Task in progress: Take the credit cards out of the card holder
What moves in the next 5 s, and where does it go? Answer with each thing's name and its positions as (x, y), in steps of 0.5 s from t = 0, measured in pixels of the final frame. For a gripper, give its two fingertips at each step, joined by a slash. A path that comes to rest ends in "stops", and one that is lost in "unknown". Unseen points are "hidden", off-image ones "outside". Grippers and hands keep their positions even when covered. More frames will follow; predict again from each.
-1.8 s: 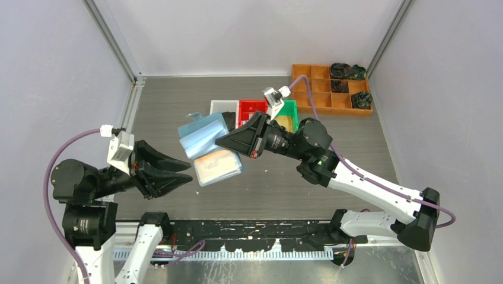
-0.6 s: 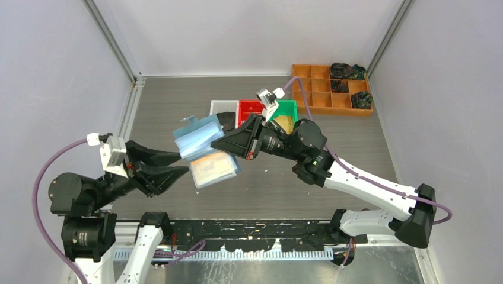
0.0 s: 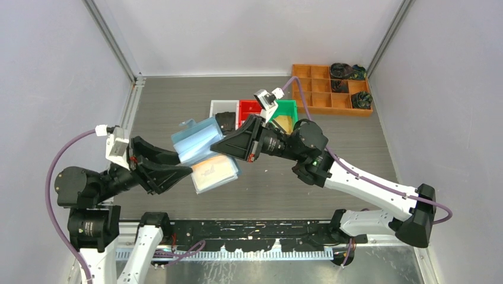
blue card holder: (205, 155) (200, 153) (200, 148) (197, 146) (196, 144) (195, 143) (197, 145) (201, 150) (209, 150) (206, 150) (204, 153)
orange credit card: (213, 173) (207, 170) (207, 164) (206, 161) (206, 160) (207, 159) (207, 162) (209, 167) (216, 165) (213, 165) (209, 169)
robot's left gripper: (188, 155)/(191, 166) (191, 152)/(192, 153) (190, 146)/(191, 147) (188, 143)/(189, 144) (189, 144)/(189, 145) (188, 144)/(188, 145) (190, 148)/(190, 149) (190, 149)/(190, 151) (186, 150)/(188, 155) (188, 152)/(189, 157) (187, 145)/(190, 151)
robot's right gripper: (211, 146)/(211, 145) (205, 146)/(205, 146) (214, 155)/(212, 149) (227, 168)/(225, 162) (225, 161)/(226, 158) (218, 152)/(220, 148) (210, 145)/(212, 141) (205, 144)/(205, 143) (218, 143)/(218, 142) (211, 145)/(211, 144) (206, 150)/(206, 149)

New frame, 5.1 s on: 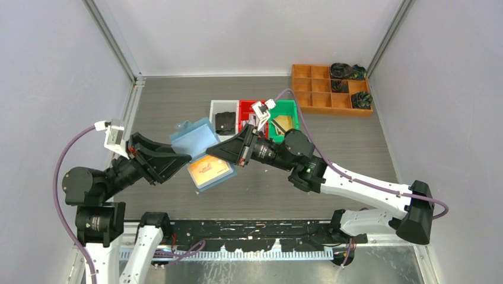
blue card holder: (203, 154) (202, 155) (201, 157) (200, 155) (200, 152) (201, 164) (204, 178) (204, 180) (202, 161) (200, 142) (201, 143)
orange credit card: (208, 169) (207, 170) (205, 171) (206, 170) (206, 169) (206, 179) (207, 193) (206, 195) (200, 174) (193, 154) (193, 151)
robot's left gripper: (187, 147)/(190, 153) (185, 147)/(187, 151) (181, 142)/(186, 147) (175, 147)/(183, 152) (186, 147)/(189, 152) (191, 153)/(191, 154) (195, 171)/(195, 172) (196, 163)/(195, 180) (189, 148)/(195, 161) (186, 148)/(191, 157) (187, 149)/(188, 151)
robot's right gripper: (207, 150)/(207, 149) (204, 151)/(204, 150) (204, 151)/(204, 151) (208, 149)/(209, 147) (204, 149)/(205, 148) (200, 155)/(202, 150) (200, 173)/(200, 166) (201, 171)/(201, 170) (207, 144)/(207, 143) (211, 132)/(211, 131) (211, 135)/(213, 132)

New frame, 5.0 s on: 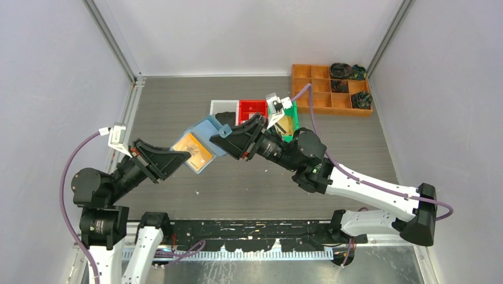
blue card holder: (201, 144) (195, 150) (188, 157) (185, 161) (184, 163) (186, 167) (192, 174) (197, 180) (201, 185) (204, 188) (207, 182)
orange credit card: (193, 151) hidden hidden hidden hidden hidden hidden hidden hidden (195, 186) (196, 179)
robot's left gripper: (187, 149)/(188, 151) (187, 151)/(189, 152) (175, 149)/(179, 153) (170, 153)/(173, 158) (172, 156)/(175, 161) (174, 157)/(177, 163) (174, 155)/(186, 178) (182, 163)/(190, 181) (191, 175)/(193, 185) (197, 182)/(197, 187) (198, 174)/(198, 177)
robot's right gripper: (211, 137)/(213, 133) (209, 147)/(213, 139) (198, 173)/(209, 151) (191, 149)/(211, 135) (180, 164)/(199, 146) (189, 162)/(192, 159) (196, 171)/(197, 170) (198, 179)/(199, 177) (200, 185)/(201, 184) (209, 194)/(209, 192) (211, 173)/(214, 157)

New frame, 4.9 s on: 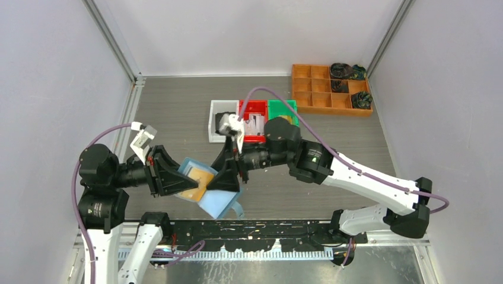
blue card holder: (207, 188) (205, 158) (202, 151) (202, 147) (203, 147) (203, 146) (201, 142) (200, 142) (199, 143) (199, 145) (198, 147)
orange credit card: (196, 184) (195, 157) (194, 150) (195, 146) (194, 144) (197, 144) (197, 141) (195, 141) (219, 133) (258, 117) (278, 118)
robot's left gripper: (198, 177)/(198, 181) (194, 150)/(196, 152) (193, 146)/(195, 146) (195, 142)/(196, 142) (195, 142)/(196, 143) (197, 142)/(197, 142) (195, 139)/(195, 140) (193, 138)/(194, 139) (194, 139)/(194, 139) (189, 141)/(191, 143) (189, 144)/(191, 147)
robot's right gripper: (207, 185)/(209, 170) (224, 135)/(228, 126) (203, 158)/(208, 156) (201, 157)/(203, 155) (201, 154)/(201, 154) (204, 152)/(204, 152) (205, 150)/(205, 150) (201, 140)/(201, 140) (216, 144)/(216, 144) (271, 114)/(271, 114) (289, 120)/(289, 121)

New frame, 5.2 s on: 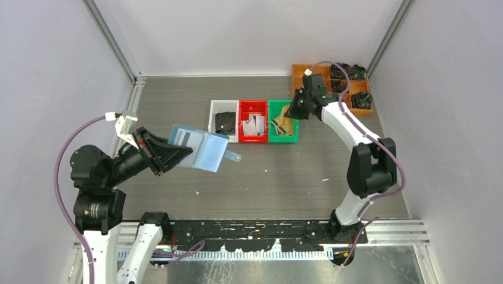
blue card holder: (198, 148) (199, 148) (199, 149) (201, 154) (203, 159) (203, 159) (207, 160) (204, 161) (203, 151) (201, 155) (195, 156)
robot's left gripper: (189, 144)/(191, 147) (189, 143)/(191, 146) (189, 144)/(191, 147) (192, 148)/(193, 152) (193, 153)/(195, 156) (193, 151)/(195, 155) (192, 150)/(195, 158) (185, 144)/(192, 151) (185, 147)/(193, 160) (185, 152)/(195, 170) (183, 149)/(194, 168)
robot's right gripper: (286, 116)/(287, 116) (279, 123)/(279, 123) (271, 115)/(282, 117) (240, 103)/(247, 100) (216, 153)/(216, 144) (206, 158)/(207, 157) (207, 154)/(208, 154) (205, 159)/(205, 158) (208, 148)/(209, 147) (203, 149)/(204, 149) (195, 150)/(197, 149)

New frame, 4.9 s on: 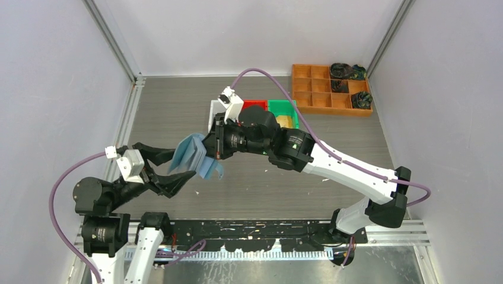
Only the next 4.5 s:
blue card holder: (195, 156) (196, 155) (199, 160) (203, 160) (201, 165) (199, 170) (197, 171) (197, 172) (200, 173) (203, 172)
robot's left gripper: (183, 149)/(195, 169) (182, 149)/(192, 165) (182, 154)/(192, 170) (178, 153)/(185, 162) (177, 153)/(184, 161) (187, 159)/(190, 167) (187, 160)/(189, 165) (187, 163)/(189, 167) (192, 162)/(195, 171) (196, 161)/(196, 166)
robot's right gripper: (196, 150)/(197, 149) (196, 149)/(197, 148) (202, 154)/(203, 153) (205, 155)/(206, 154) (201, 163)/(202, 162) (201, 168)/(202, 166) (214, 167)/(225, 150) (202, 173)/(209, 157) (206, 177)/(207, 175) (209, 178)/(209, 176)

